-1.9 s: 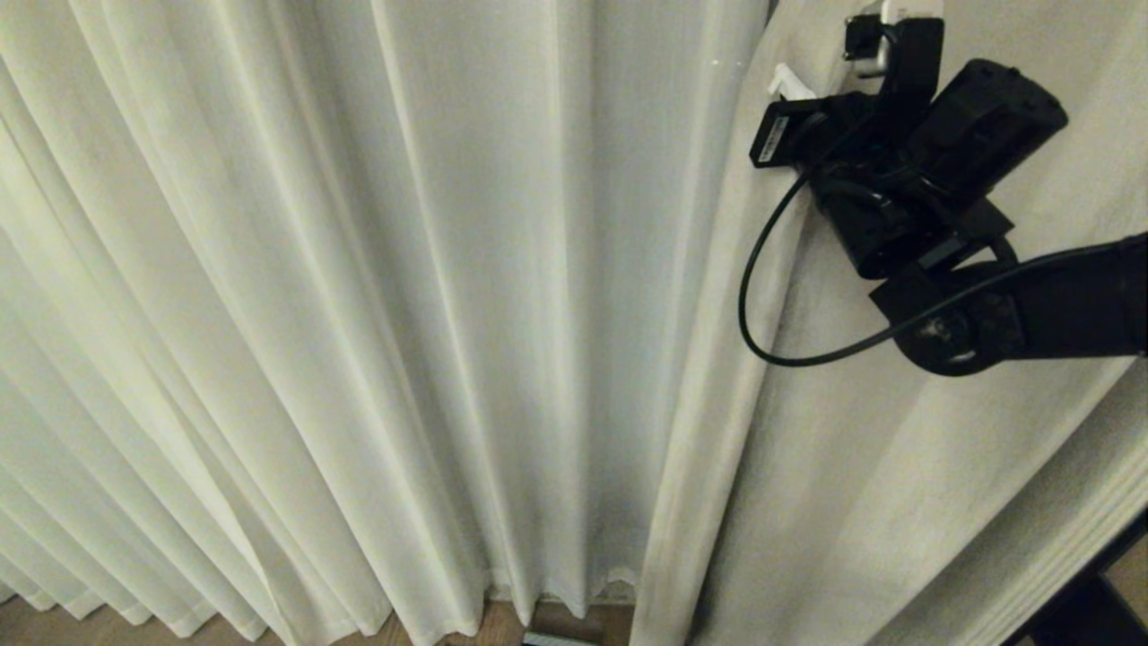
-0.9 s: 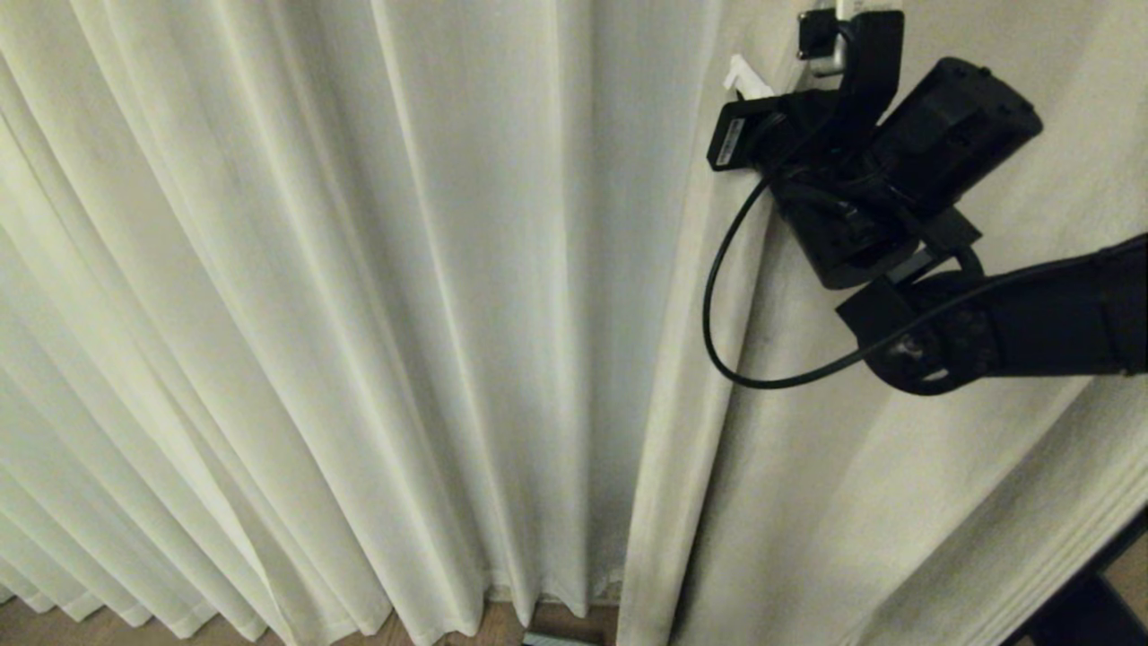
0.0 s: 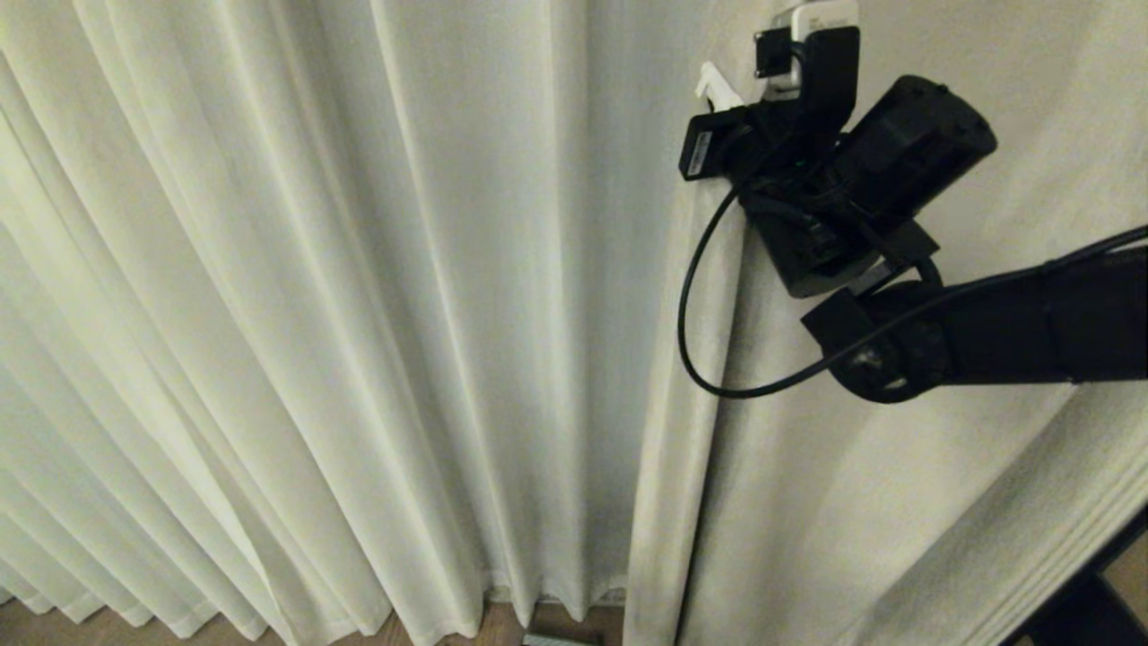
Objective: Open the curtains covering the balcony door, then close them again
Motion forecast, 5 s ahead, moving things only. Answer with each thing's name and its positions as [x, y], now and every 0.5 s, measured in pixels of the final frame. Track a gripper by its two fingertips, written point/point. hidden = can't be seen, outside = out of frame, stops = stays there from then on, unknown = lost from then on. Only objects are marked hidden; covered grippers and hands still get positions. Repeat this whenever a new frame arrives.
beige curtain panel: [888, 310] [874, 313] [866, 313] [872, 315] [891, 317] [911, 310] [909, 307] [886, 301] [837, 301] [810, 296] [792, 294]
beige curtain panel: hidden hidden hidden hidden [9, 597] [18, 599] [25, 601] [34, 590] [41, 586] [49, 581] [54, 574]
robot's right gripper: [678, 125]/[682, 125] [648, 140]/[652, 139] [635, 149]/[639, 148] [660, 126]/[665, 125] [757, 76]/[762, 76] [797, 68]/[826, 64] [802, 87]/[889, 73] [907, 203]/[1031, 176] [1079, 351]/outside outside outside

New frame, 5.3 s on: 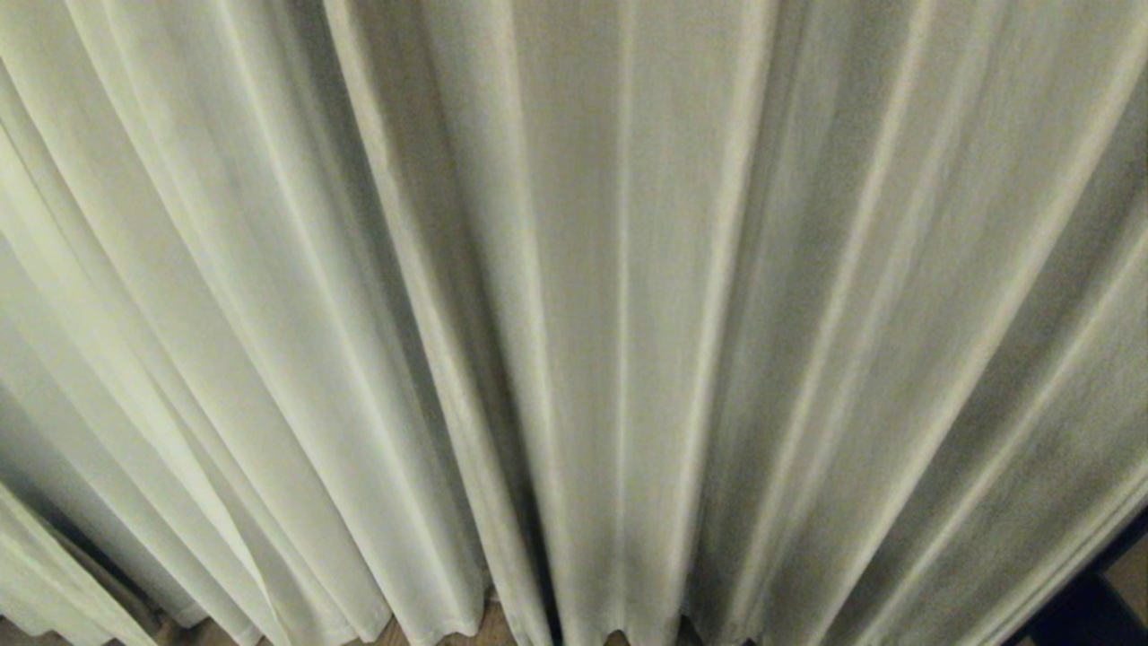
beige curtain panel: [782, 293] [746, 289] [696, 287] [659, 288] [639, 290] [622, 294] [637, 294] [668, 296] [707, 301] [741, 305] [778, 308]
beige curtain panel: [57, 571] [68, 557] [79, 543] [86, 532] [94, 521] [108, 500] [120, 465] [135, 412] [154, 382] [178, 362] [213, 347]

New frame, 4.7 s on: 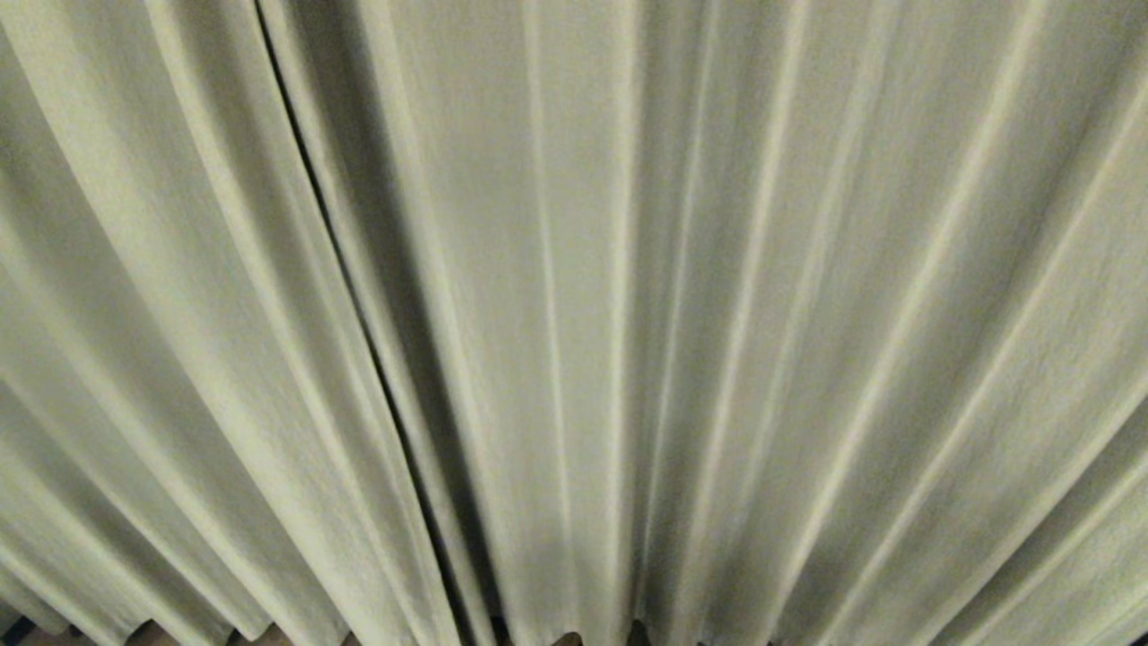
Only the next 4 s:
beige curtain panel: [753, 305] [790, 310] [829, 314] [869, 320] [888, 324] stops
beige curtain panel: [190, 355] [224, 344] [260, 334] [296, 326] [314, 322] stops

